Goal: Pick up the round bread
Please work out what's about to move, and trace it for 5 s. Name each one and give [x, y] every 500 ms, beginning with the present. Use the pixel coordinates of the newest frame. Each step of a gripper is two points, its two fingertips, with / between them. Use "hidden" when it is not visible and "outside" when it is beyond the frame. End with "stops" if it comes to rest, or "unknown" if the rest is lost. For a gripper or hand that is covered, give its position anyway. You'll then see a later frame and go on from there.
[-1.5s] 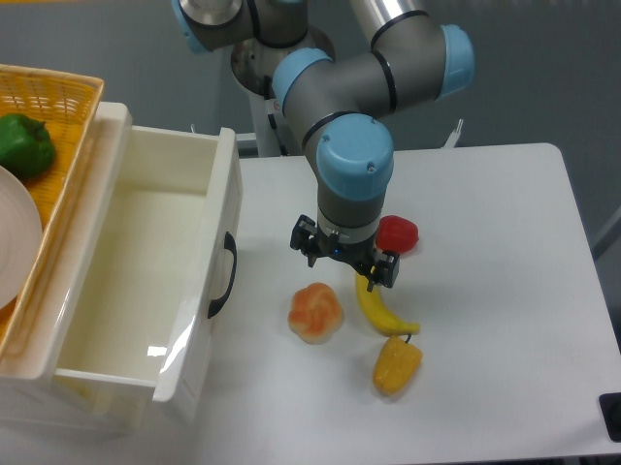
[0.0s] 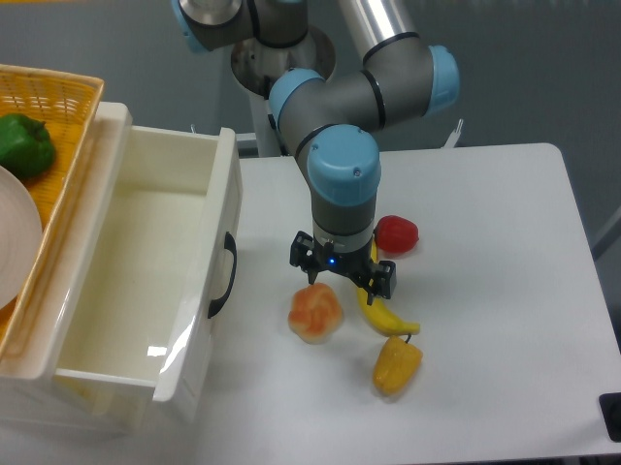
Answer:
gripper: [366, 299]/[313, 281] [372, 311]/[319, 292] [368, 315]/[318, 296] [358, 316]/[311, 297] [353, 316]/[307, 297] [347, 317]/[301, 299] [344, 318]/[298, 300] [340, 319]/[296, 301] [326, 315]/[311, 309] [324, 312]/[322, 311] [324, 304]/[322, 303]

